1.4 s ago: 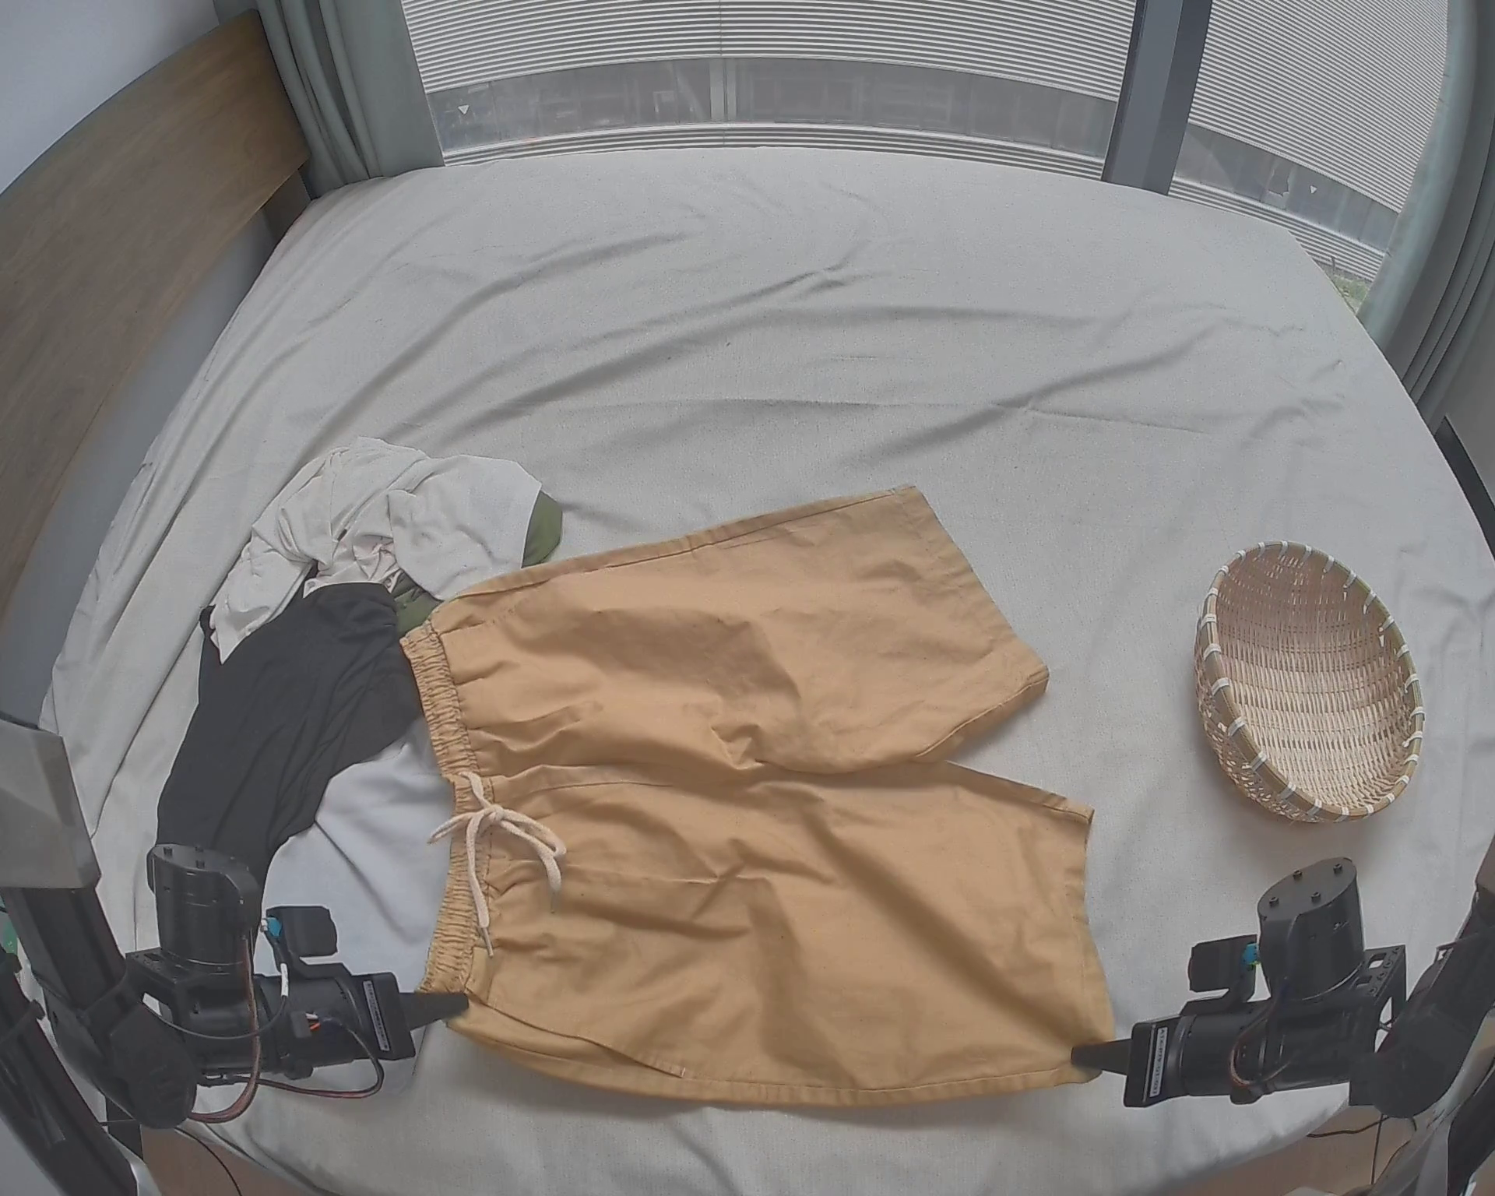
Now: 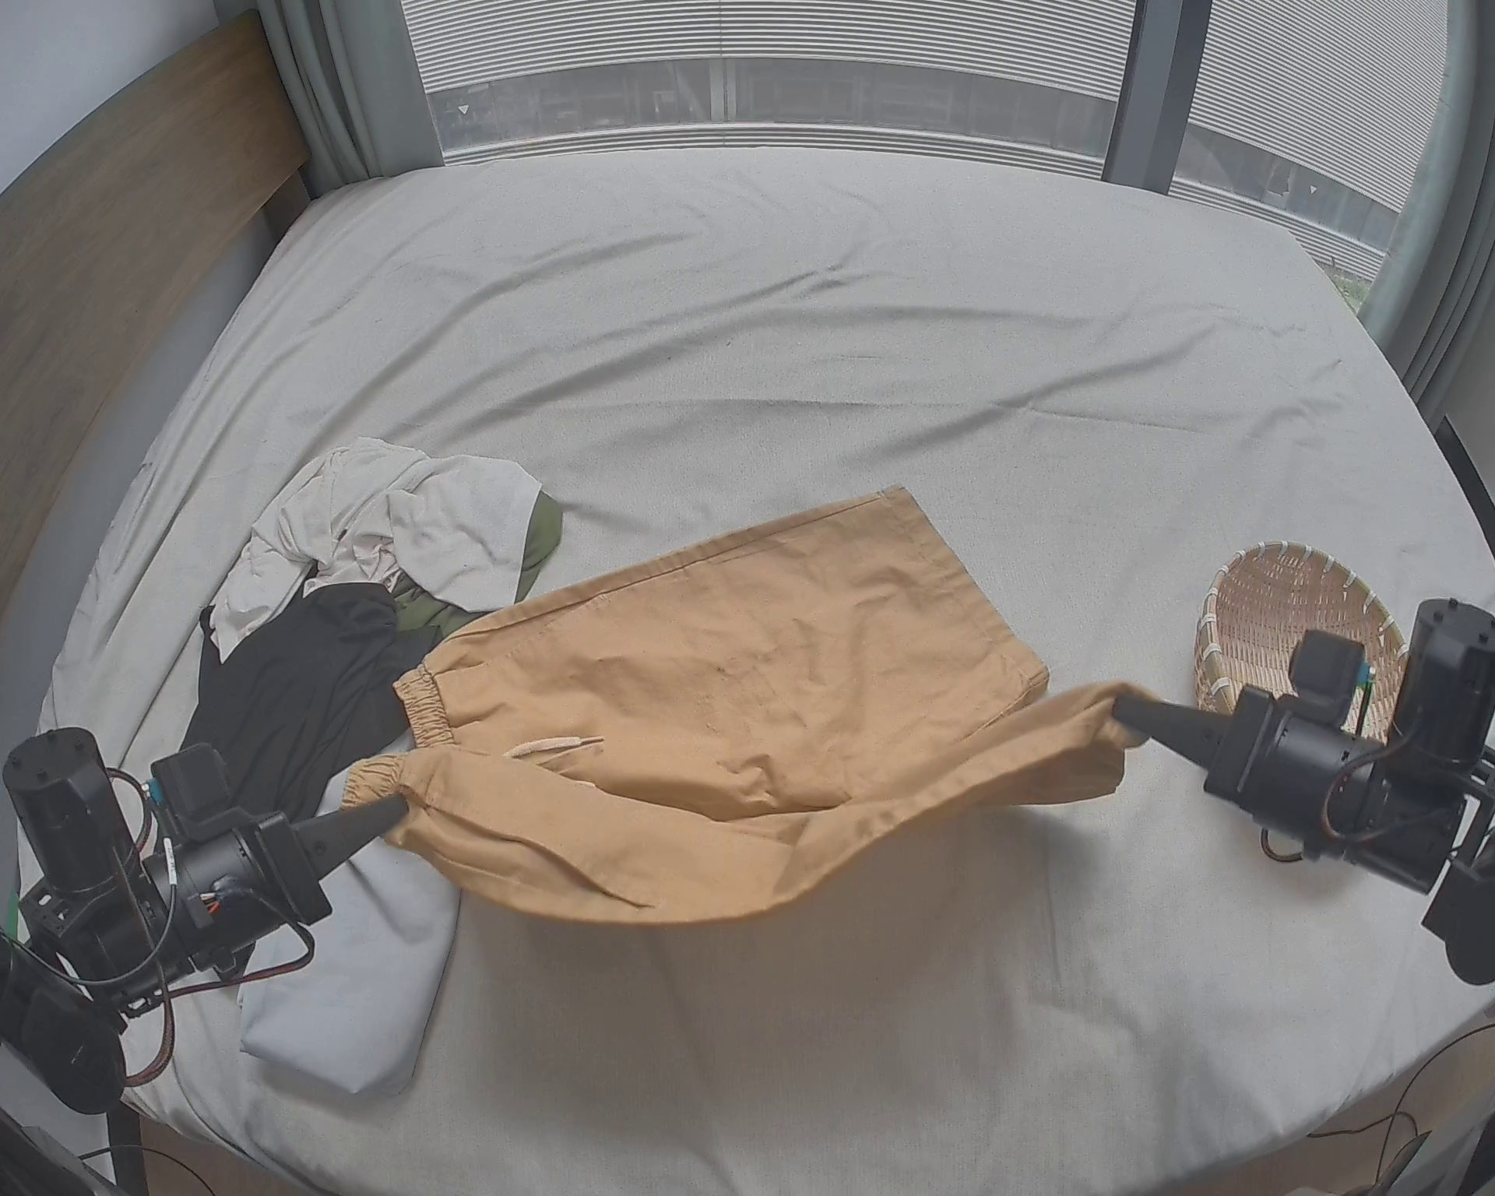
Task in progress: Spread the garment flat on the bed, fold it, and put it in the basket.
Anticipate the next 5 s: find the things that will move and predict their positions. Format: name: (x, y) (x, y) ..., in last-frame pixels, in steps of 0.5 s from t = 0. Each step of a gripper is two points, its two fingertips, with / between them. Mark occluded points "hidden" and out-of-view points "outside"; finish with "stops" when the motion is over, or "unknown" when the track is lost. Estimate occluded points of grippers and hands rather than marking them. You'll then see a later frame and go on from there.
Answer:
tan shorts: (743, 729) (743, 712) (743, 695) (742, 682) (735, 683) (729, 684) (724, 684) (724, 684) (724, 684) (722, 684) (746, 703)
robot's left gripper: (394, 795)/(399, 794) (400, 747)/(404, 745) (395, 721)/(400, 717) (402, 728)/(406, 725) (395, 729)/(421, 705) (351, 708)/(408, 648) (423, 795)/(482, 764) (422, 803)/(481, 781) (415, 796)/(473, 774) (387, 778)/(443, 749) (375, 805)/(432, 770)
robot's right gripper: (1120, 684)/(1123, 686) (1086, 555)/(1090, 558) (1025, 487)/(1029, 490) (982, 473)/(985, 476) (956, 460)/(972, 471) (945, 471)/(1009, 516) (985, 665)/(1051, 710) (964, 724)/(1033, 764) (905, 675)/(975, 714) (885, 645)/(939, 678) (945, 682)/(950, 685)

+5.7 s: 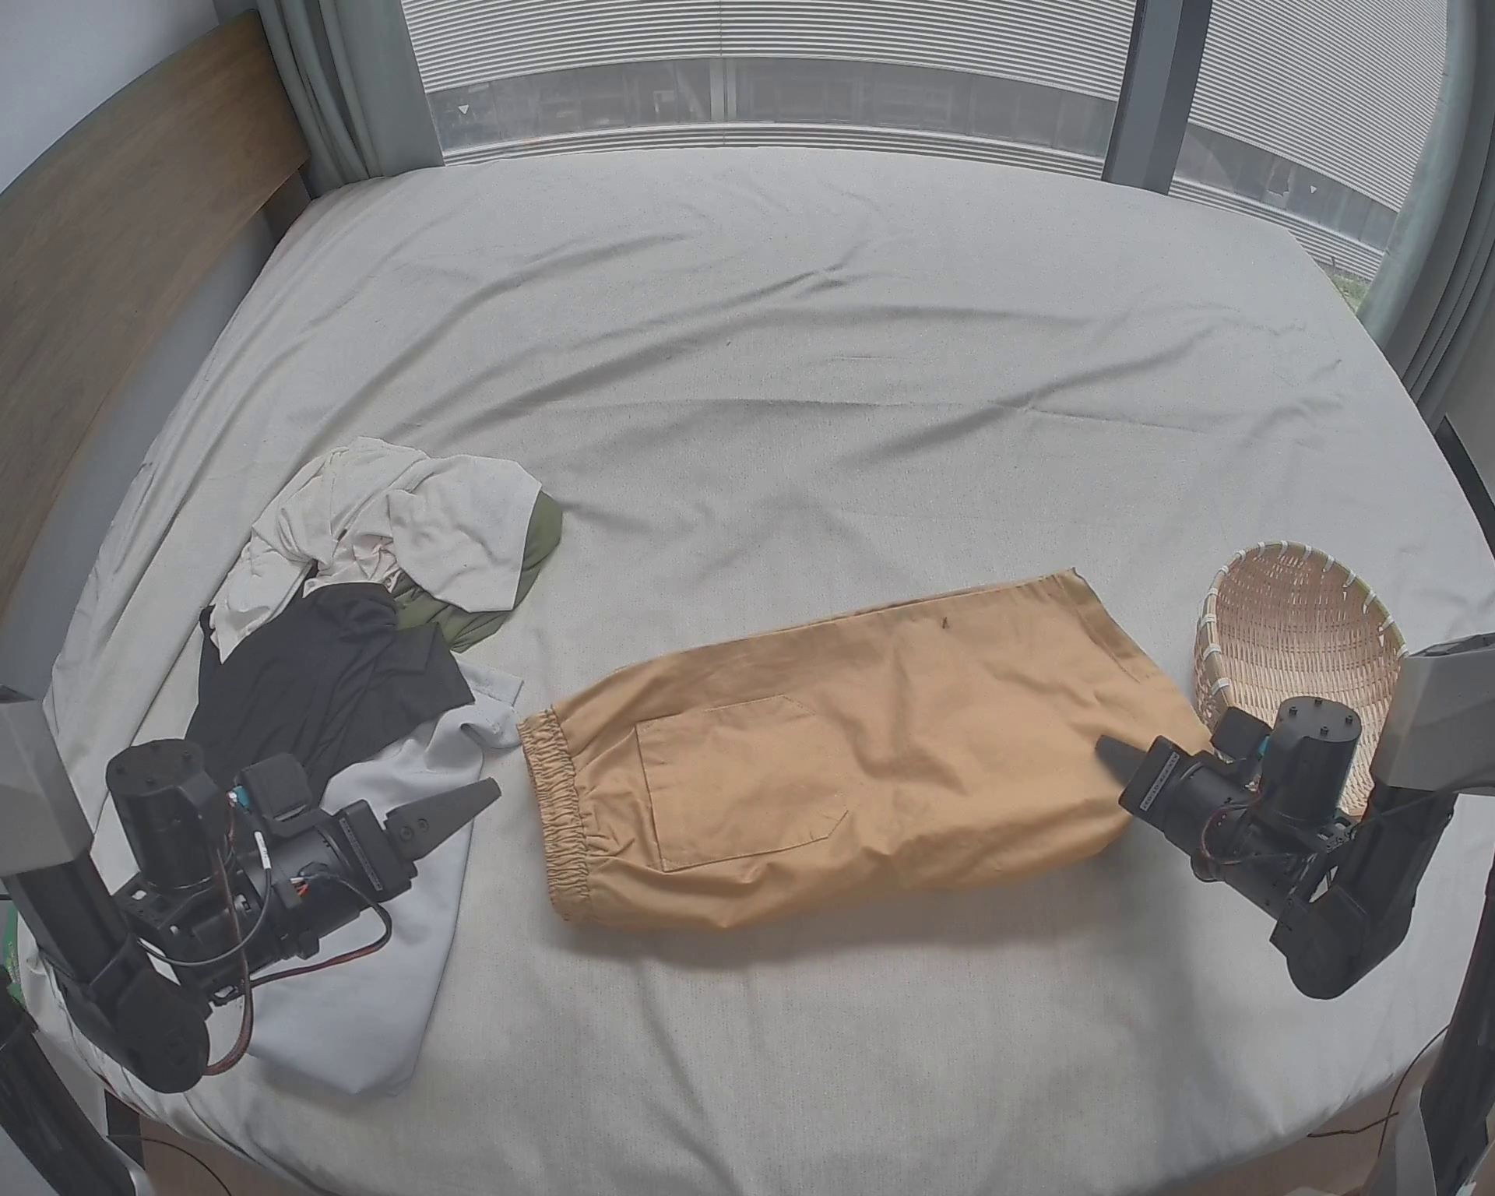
tan shorts: (869, 757) (869, 759) (869, 760) (856, 764) (822, 771) (736, 789) (698, 797) (758, 785) (810, 777) (838, 782) (850, 795)
robot's left gripper: (437, 822)/(499, 792) (506, 873)/(576, 850) (549, 850)/(622, 826) (588, 814)/(651, 787) (571, 792)/(579, 786) (412, 798)/(418, 792) (474, 772)/(480, 767) (645, 728)/(654, 725) (774, 702)/(784, 700) (856, 724)/(867, 723) (829, 726)/(917, 710)
robot's right gripper: (1107, 737)/(1111, 740) (1102, 739)/(1161, 778) (1195, 666)/(1236, 708) (1211, 651)/(1247, 694) (1204, 655)/(1241, 699) (1177, 663)/(1216, 709) (1166, 670)/(1205, 716) (1155, 678)/(1195, 722) (1156, 678)/(1194, 722) (1141, 668)/(1178, 713) (1133, 676)/(1171, 719)

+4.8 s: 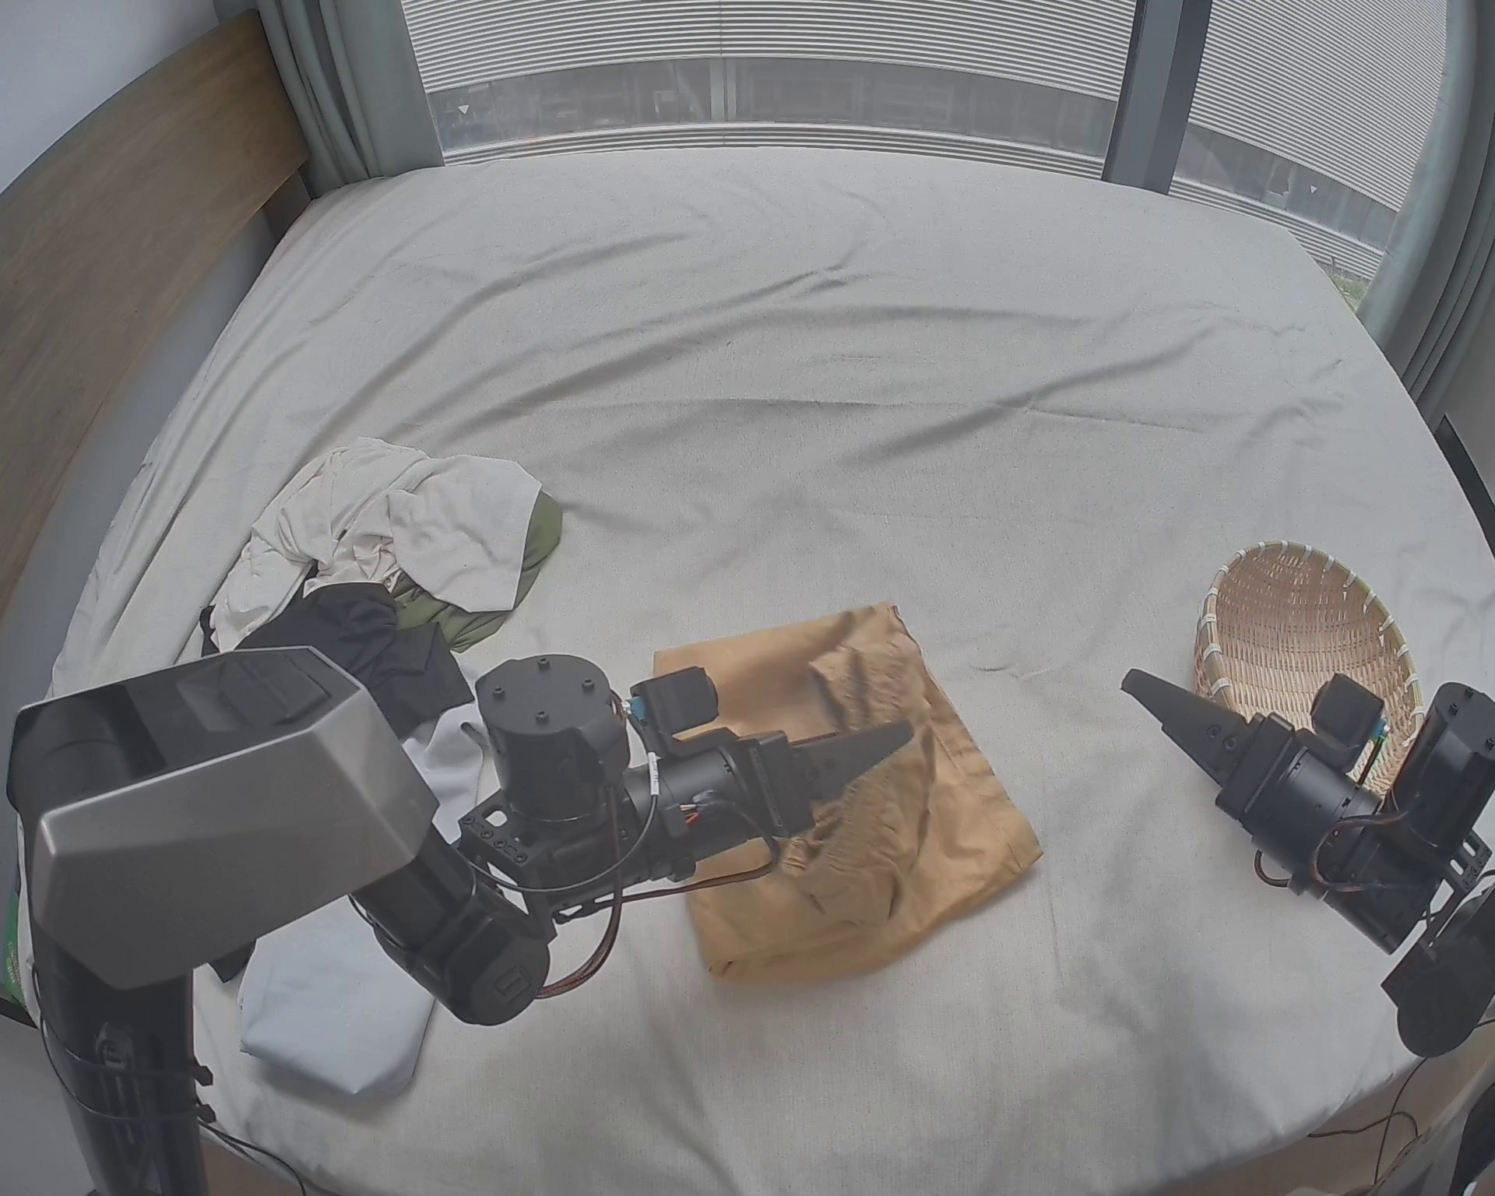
tan shorts: (841, 792) (864, 799) (864, 799) (861, 798) (854, 796) (848, 795) (845, 791) (856, 775) (928, 769) (975, 744) (1016, 703)
robot's left gripper: (844, 735)/(912, 726) (780, 755)/(871, 744) (587, 828)/(681, 848) (543, 810)/(639, 835) (522, 842)/(616, 868) (500, 848)/(595, 870) (496, 853)/(590, 875) (481, 838)/(576, 861) (426, 743)/(518, 776) (415, 710)/(504, 740) (435, 734)/(527, 773)
robot's right gripper: (1136, 672)/(1173, 715) (1130, 686)/(1169, 728) (1058, 812)/(1118, 844) (1008, 872)/(1076, 906) (943, 821)/(1009, 858) (911, 820)/(959, 845) (924, 824)/(937, 830) (910, 730)/(923, 735) (994, 726)/(1002, 723) (1042, 694)/(1050, 690) (1065, 668)/(1074, 664)

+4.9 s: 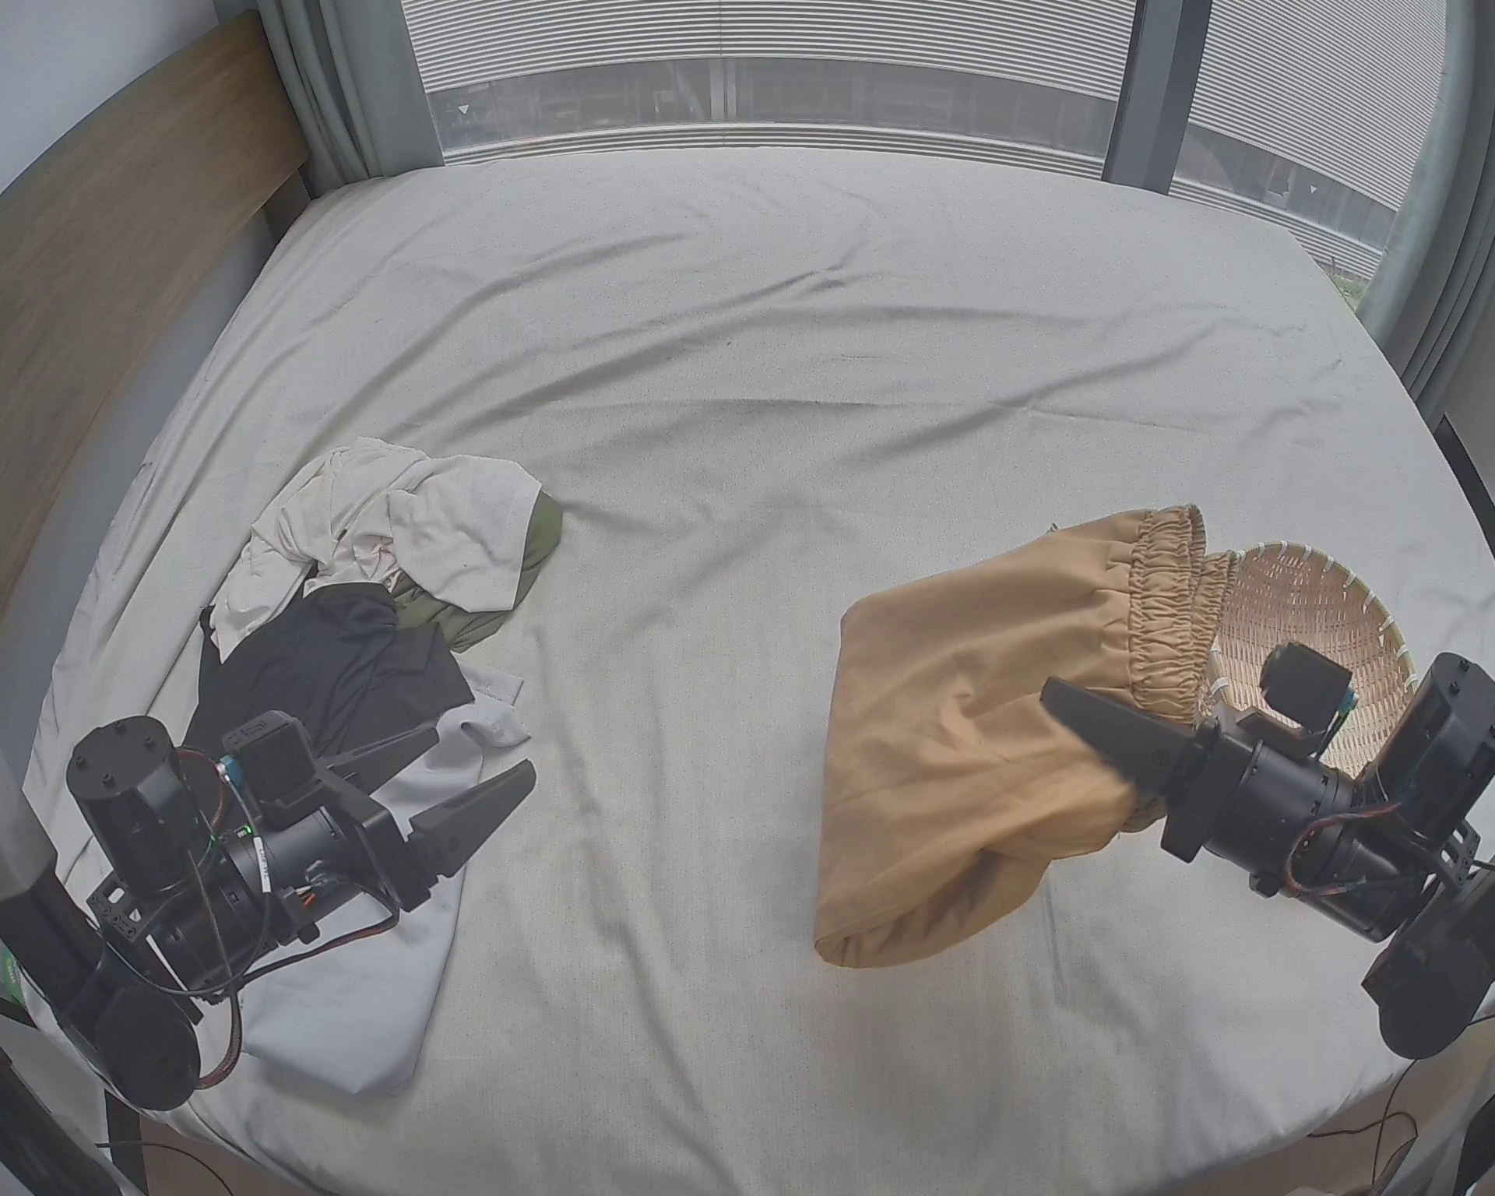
tan shorts: (1000, 720) (1081, 638) (1219, 551) (1329, 551) (1322, 565) (1312, 577) (1309, 643) (1309, 660) stops
robot's left gripper: (435, 733)/(527, 771) (434, 736)/(526, 774) (431, 736)/(522, 773) (438, 752)/(530, 789) (439, 756)/(530, 793) (439, 756)/(530, 792) (441, 757)/(532, 794) (440, 755)/(532, 793) (354, 715)/(438, 749) (276, 841)/(353, 893) (206, 1002)/(276, 1099)
robot's right gripper: (1058, 676)/(1066, 672) (1159, 577)/(1167, 577) (1287, 505)/(1297, 509) (1374, 508)/(1385, 513) (1368, 528)/(1380, 533) (1360, 504)/(1416, 534) (1379, 458)/(1434, 489) (1278, 561)/(1339, 560) (1257, 699)/(1318, 664) (1352, 849)/(1396, 797) (1378, 1027)/(1428, 951)

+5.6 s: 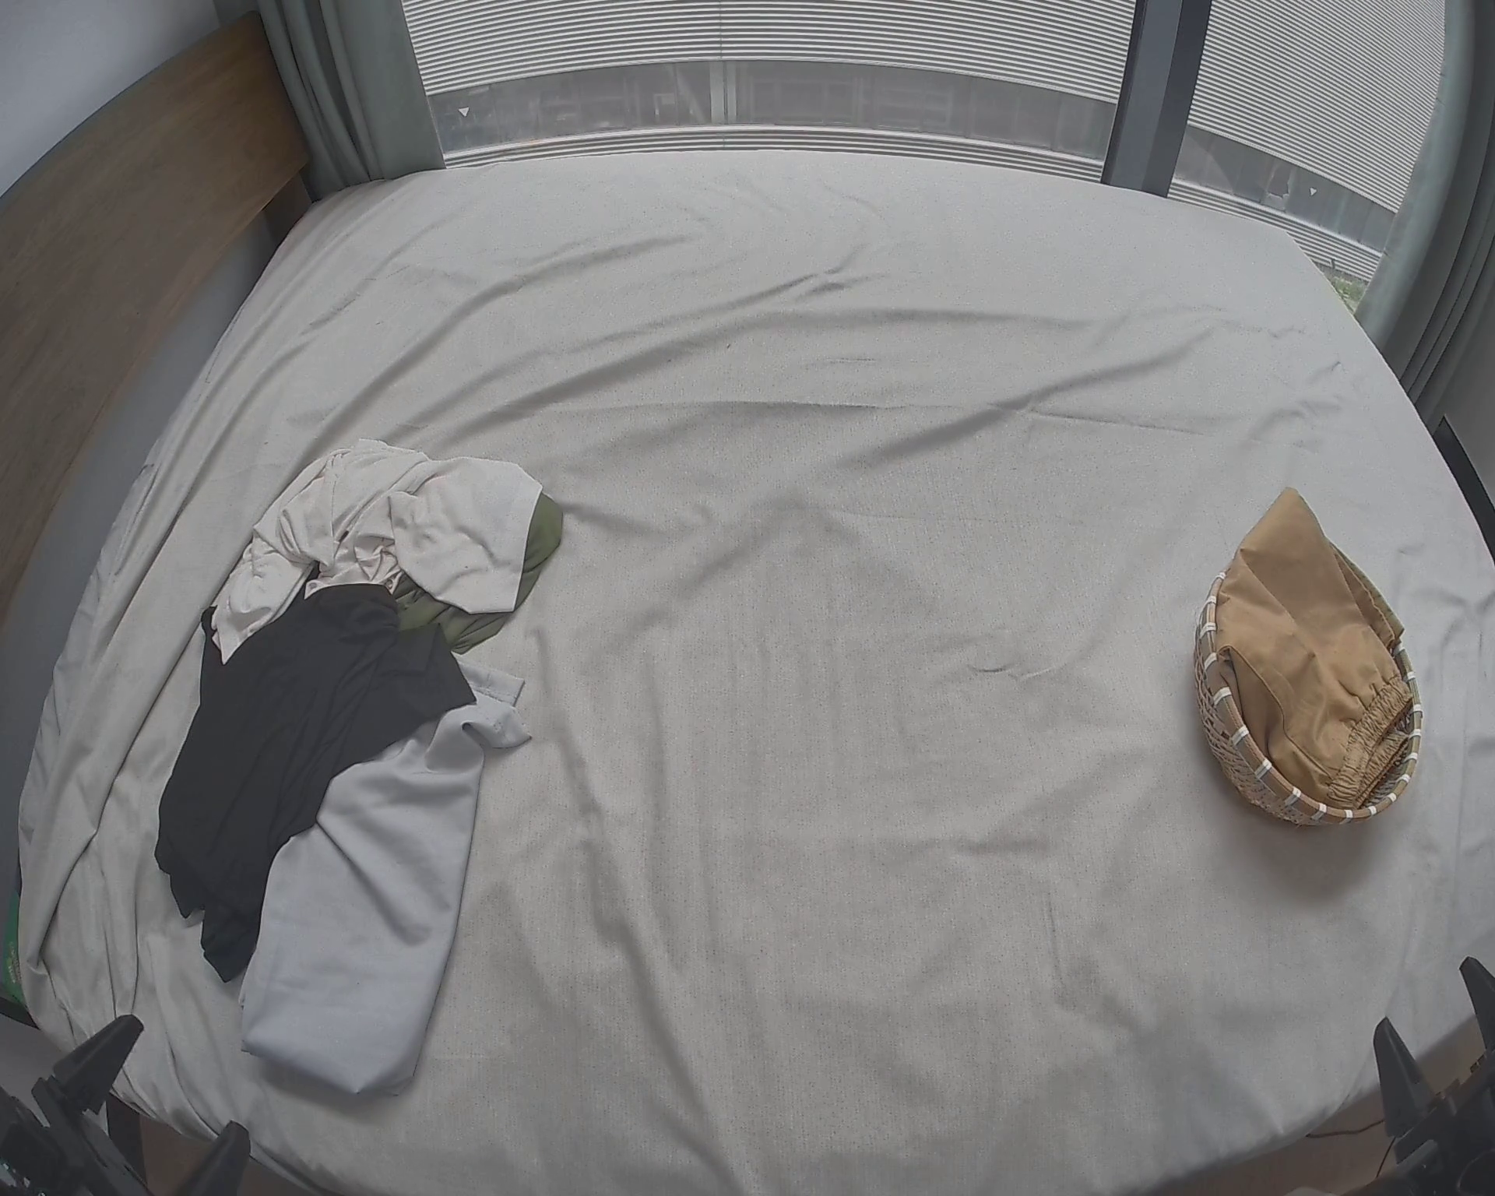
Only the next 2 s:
robot's left gripper: (131, 1017)/(232, 1122) (64, 994)/(168, 1058) (44, 988)/(142, 1035) (71, 1001)/(177, 1066) (71, 1001)/(177, 1065)

